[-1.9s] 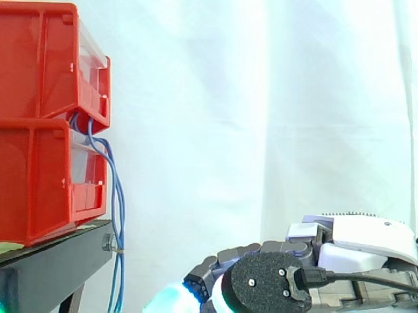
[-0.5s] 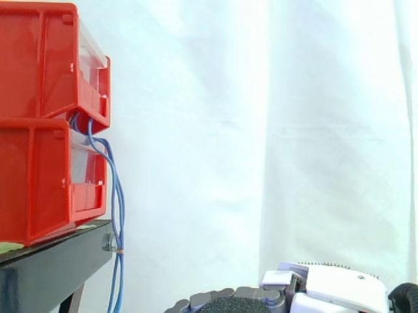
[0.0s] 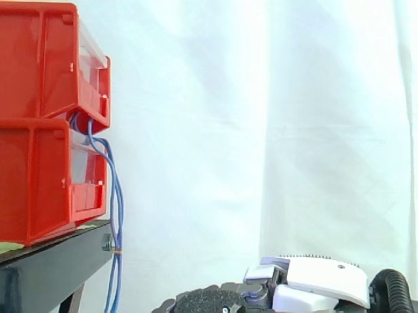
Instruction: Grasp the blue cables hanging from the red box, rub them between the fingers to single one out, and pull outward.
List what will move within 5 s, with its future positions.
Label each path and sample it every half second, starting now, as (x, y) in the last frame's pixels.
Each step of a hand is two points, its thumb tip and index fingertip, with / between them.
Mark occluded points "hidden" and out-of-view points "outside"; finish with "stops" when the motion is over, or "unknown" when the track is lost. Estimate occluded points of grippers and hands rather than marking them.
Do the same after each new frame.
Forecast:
blue cable: (112, 213) (112, 213) (111, 213) (111, 212) (113, 212) (112, 212) (117, 211) (122, 209) (125, 210) (127, 211) (128, 213)
blue cable: (120, 210) (119, 210) (119, 210) (121, 210) (125, 210) (134, 209) (141, 206) (147, 202) (153, 199) (161, 197) (168, 195)
blue cable: (122, 210) (122, 210) (121, 210) (124, 210) (128, 210) (137, 209) (144, 206) (149, 202) (153, 201) (155, 201) (156, 201)
five-fingered robot hand: outside (159, 309)/(110, 311) (144, 291)/(90, 301) (150, 274)/(94, 296) (159, 264)/(102, 294) (165, 260)/(114, 299) (166, 228)/(116, 273) (165, 189)/(116, 240) (166, 183)/(122, 231) (168, 199)/(132, 239) (171, 215)/(142, 246)

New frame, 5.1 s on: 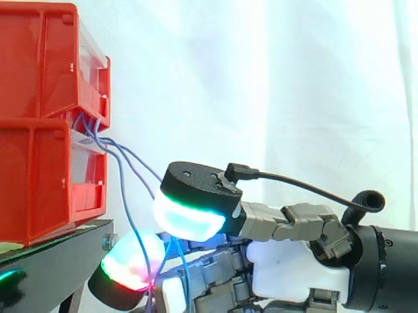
blue cable: (128, 213) (137, 213) (114, 215) (102, 214) (125, 206) (135, 207) (138, 207) (137, 208) (136, 209) (146, 210) (140, 211)
blue cable: (170, 194) (182, 188) (189, 186) (199, 173) (204, 156) (210, 155) (216, 155) (215, 155) (215, 156) (218, 162) (219, 175)
blue cable: (157, 201) (166, 202) (178, 200) (205, 176) (218, 163) (225, 154) (230, 152) (227, 161) (223, 172) (223, 175) (217, 194)
five-fingered robot hand: (171, 218)/(144, 248) (180, 190)/(153, 228) (198, 160)/(170, 222) (204, 127)/(185, 175) (212, 137)/(200, 160) (223, 138)/(210, 148) (215, 121)/(215, 153) (224, 146)/(214, 156) (232, 163)/(213, 161) (228, 160)/(219, 171) (236, 187)/(230, 199)

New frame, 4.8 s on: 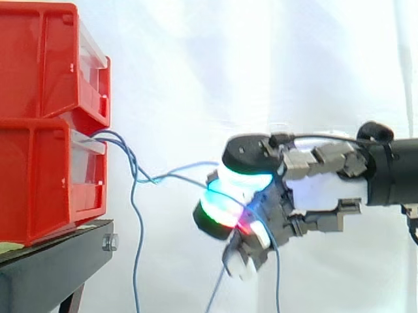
blue cable: (138, 212) (144, 209) (149, 207) (147, 207) (146, 207) (149, 207) (152, 207) (154, 207) (154, 207) (152, 207) (148, 207)
blue cable: (219, 171) (219, 182) (221, 185) (224, 174) (220, 163) (219, 158) (222, 161) (225, 164) (227, 170) (227, 171) (227, 162)
blue cable: (218, 192) (216, 198) (218, 197) (225, 182) (228, 169) (230, 164) (234, 166) (239, 170) (241, 176) (239, 175) (231, 176)
five-fingered robot hand: (232, 181)/(227, 194) (242, 197)/(235, 208) (245, 187)/(237, 207) (240, 143)/(228, 184) (233, 129)/(220, 164) (228, 138)/(218, 155) (231, 141)/(217, 160) (233, 143)/(217, 165) (233, 144)/(221, 172) (237, 158)/(230, 174) (238, 148)/(231, 160)

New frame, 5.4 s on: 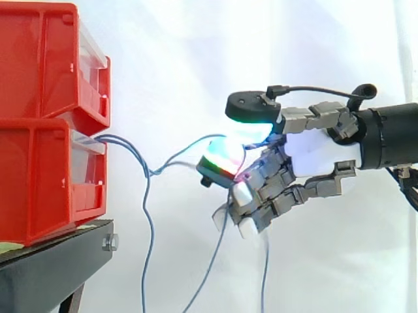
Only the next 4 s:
blue cable: (226, 153) (221, 193) (228, 210) (234, 218) (233, 196) (236, 190) stops
blue cable: (223, 177) (187, 196) (191, 200) (186, 206) (152, 214) stops
five-fingered robot hand: (238, 134)/(230, 146) (270, 190)/(265, 202) (290, 221)/(286, 233) (300, 236)/(296, 247) (275, 190)/(265, 202) (272, 183)/(262, 194) stops

